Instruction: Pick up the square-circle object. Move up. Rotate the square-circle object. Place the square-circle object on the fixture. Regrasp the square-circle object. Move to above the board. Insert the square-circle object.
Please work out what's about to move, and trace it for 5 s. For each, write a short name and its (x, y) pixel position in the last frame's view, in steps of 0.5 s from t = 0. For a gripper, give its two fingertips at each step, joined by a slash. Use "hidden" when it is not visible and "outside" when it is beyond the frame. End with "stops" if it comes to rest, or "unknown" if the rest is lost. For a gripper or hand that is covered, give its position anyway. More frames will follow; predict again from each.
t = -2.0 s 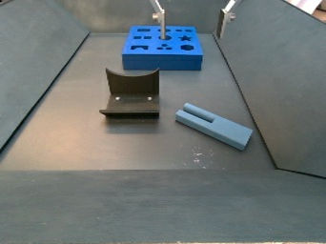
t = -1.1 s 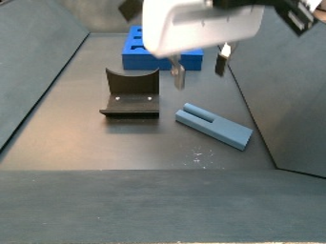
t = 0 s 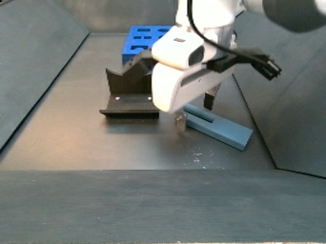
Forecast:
light blue square-circle object: (214, 126) (214, 128) (213, 129) (218, 125) (226, 118) (234, 110) (238, 108) (233, 108) (223, 108) (213, 109) (205, 108)
gripper: (183, 126)/(206, 109) (188, 125)/(202, 114) (188, 124)/(198, 116) (186, 122)/(196, 114) (186, 110)/(197, 102) (202, 102)/(212, 94) (212, 100)/(224, 94) (210, 99)/(226, 95) (209, 97)/(227, 97) (209, 95)/(227, 99) (210, 93)/(226, 100)

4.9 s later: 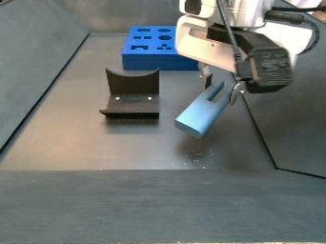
light blue square-circle object: (205, 109) (203, 104) (200, 99) (198, 94) (200, 91) (204, 88) (209, 86) (215, 85) (213, 94) (211, 102) (211, 104)
gripper: (210, 94)/(226, 100) (212, 93)/(225, 101) (214, 92)/(222, 102) (217, 92)/(219, 102) (220, 92)/(216, 102) (223, 93)/(213, 100) (225, 95)/(210, 99) (227, 96)/(209, 97) (226, 103)/(209, 104) (229, 115)/(199, 116) (235, 103)/(197, 104)

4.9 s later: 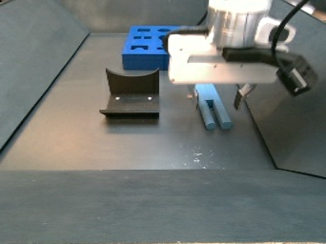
gripper: (234, 107)/(197, 108) (239, 90)/(199, 91) (242, 78)/(203, 83) (235, 78)/(207, 91) (229, 76)/(213, 94) (223, 74)/(221, 96) (216, 74)/(229, 97) (210, 75)/(236, 96) (205, 77)/(241, 93) (201, 80)/(243, 89) (201, 83)/(243, 86)

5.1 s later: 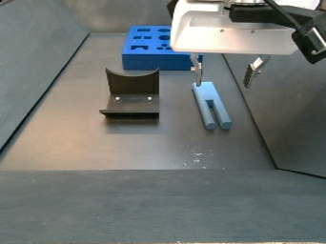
light blue square-circle object: (211, 104) (211, 104) (211, 104) (211, 104) (214, 100) (217, 85) (220, 69) (226, 49) hidden hidden hidden
gripper: (201, 84)/(243, 85) (201, 92)/(241, 92) (199, 105)/(237, 106) (197, 114)/(234, 114) (206, 115)/(222, 115) (209, 98)/(227, 98) (211, 83)/(230, 84) (216, 62)/(236, 62) (217, 33)/(239, 34) (196, 1)/(217, 2) outside

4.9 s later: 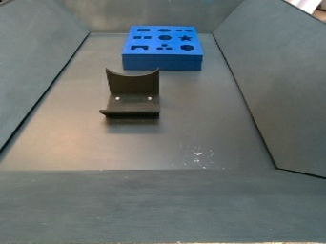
light blue square-circle object: hidden hidden (166, 6) (154, 11) (141, 12) (135, 25) (134, 46) (133, 64) (131, 73) (129, 79) (129, 79)
gripper: outside outside (155, 22)/(176, 23) (143, 30)/(164, 29) (130, 31)/(151, 30) (122, 31)/(143, 31) (124, 61)/(142, 61) (122, 88)/(139, 87) (111, 93)/(148, 93) (106, 70)/(146, 70) (114, 57)/(157, 56)

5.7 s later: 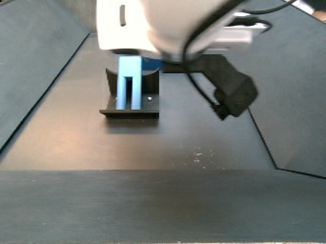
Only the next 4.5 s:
gripper: (149, 57)/(191, 57) (164, 57)/(202, 61) (168, 51)/(199, 57) (171, 54)/(196, 59) (172, 57)/(190, 57) (177, 60)/(185, 50) (182, 63)/(183, 49) (183, 63)/(184, 48) (180, 62)/(183, 47) (163, 62)/(164, 47)

